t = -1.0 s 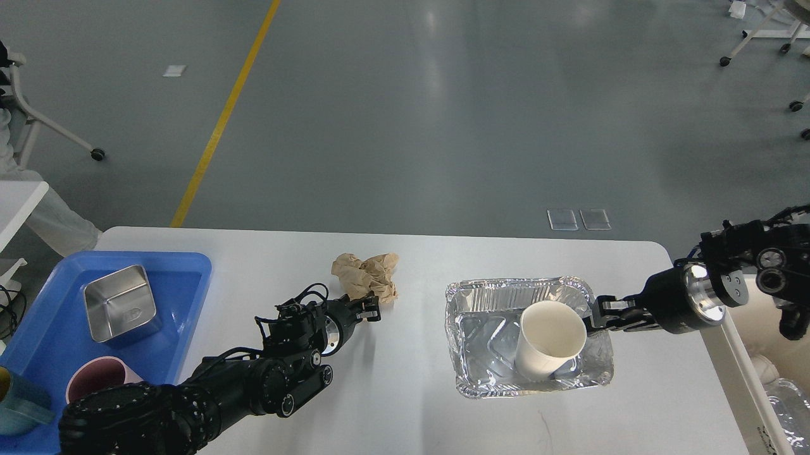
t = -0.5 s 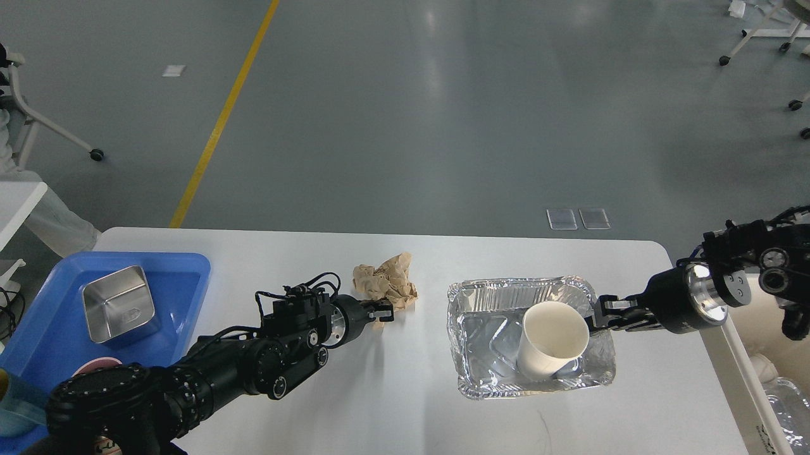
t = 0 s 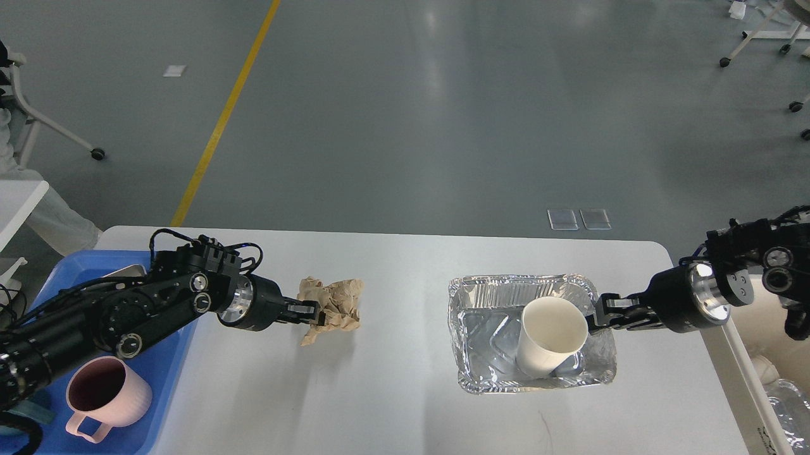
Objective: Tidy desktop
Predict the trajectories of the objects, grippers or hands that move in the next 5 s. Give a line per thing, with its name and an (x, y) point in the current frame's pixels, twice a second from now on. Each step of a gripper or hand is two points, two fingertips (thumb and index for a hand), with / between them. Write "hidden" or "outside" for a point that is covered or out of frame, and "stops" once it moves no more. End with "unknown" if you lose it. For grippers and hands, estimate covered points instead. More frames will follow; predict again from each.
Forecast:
crumpled brown paper: (332, 307) (291, 245) (337, 155) (463, 211) (507, 267) (510, 286) (475, 242) (504, 241) (546, 291) (546, 308) (548, 313)
aluminum foil tray: (532, 334) (532, 336) (522, 338) (517, 334) (515, 334) (518, 338) (519, 335) (519, 332) (517, 333) (517, 331) (531, 322)
white paper cup: (551, 336) (551, 337) (542, 340) (537, 335) (540, 335) (544, 345) (488, 334) (474, 339) (473, 340) (473, 338) (487, 329)
robot's left gripper: (318, 314)/(318, 314) (273, 268)/(273, 268) (291, 148)/(291, 148) (446, 221)/(446, 221) (486, 274)/(486, 274) (490, 295)/(490, 295) (454, 250)/(454, 250) (480, 243)/(480, 243) (547, 306)/(545, 305) (551, 317)/(516, 300) (563, 294)/(523, 280)
robot's right gripper: (580, 323)/(580, 323) (580, 324)/(580, 324) (571, 326)/(571, 326) (565, 322)/(565, 322) (563, 317)/(563, 317) (565, 310)/(565, 310) (566, 310)/(566, 310) (567, 309)/(567, 309) (564, 308)/(564, 308) (565, 305)/(565, 305) (581, 302)/(581, 302)

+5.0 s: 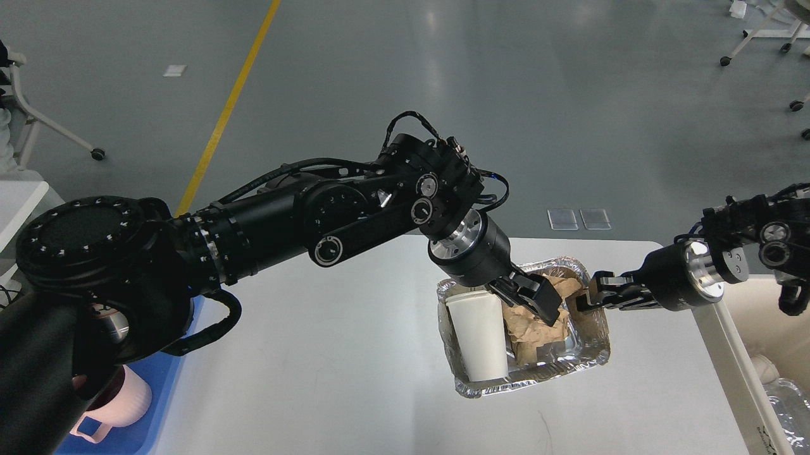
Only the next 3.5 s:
crumpled brown paper: (539, 317) (641, 263) (759, 277) (800, 340) hidden hidden (801, 439) (801, 439)
aluminum foil tray: (523, 327) (623, 267) (742, 274) (792, 316) (803, 350) hidden hidden hidden
white paper cup: (478, 335) (580, 262) (707, 254) (779, 302) (787, 343) (789, 400) hidden hidden
human hand on the right: outside outside outside outside (33, 8)/(42, 9) outside outside (144, 33)/(153, 35)
robot's left gripper: (562, 303)/(522, 287) (536, 120)/(493, 138) (382, 61)/(361, 101) (280, 65)/(278, 110) (220, 85)/(237, 132) (231, 82)/(254, 128) (280, 77)/(301, 126) (264, 85)/(285, 134)
robot's right gripper: (577, 303)/(577, 303) (670, 273)/(670, 273) (799, 300)/(799, 300) outside outside outside (805, 217)/(803, 268) (645, 117)/(627, 163)

